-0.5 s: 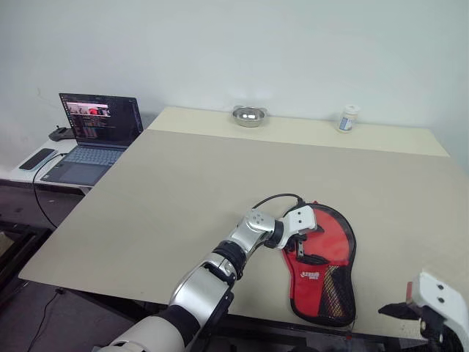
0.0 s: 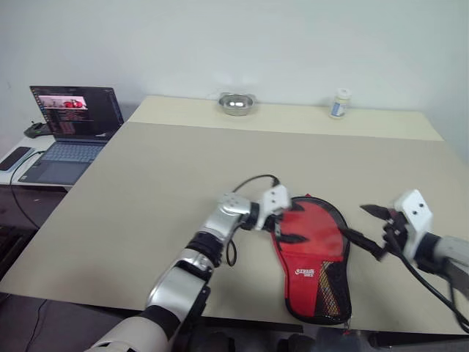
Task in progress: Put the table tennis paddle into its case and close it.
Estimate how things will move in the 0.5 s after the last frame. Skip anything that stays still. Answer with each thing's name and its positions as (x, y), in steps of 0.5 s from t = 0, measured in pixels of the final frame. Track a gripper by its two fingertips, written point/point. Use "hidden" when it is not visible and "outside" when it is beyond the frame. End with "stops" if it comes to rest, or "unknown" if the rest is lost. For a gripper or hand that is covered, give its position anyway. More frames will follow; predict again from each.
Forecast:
left gripper: (305, 210)/(308, 239) (254, 185)/(269, 207)
right gripper: (360, 206)/(339, 228) (346, 196)/(325, 210)

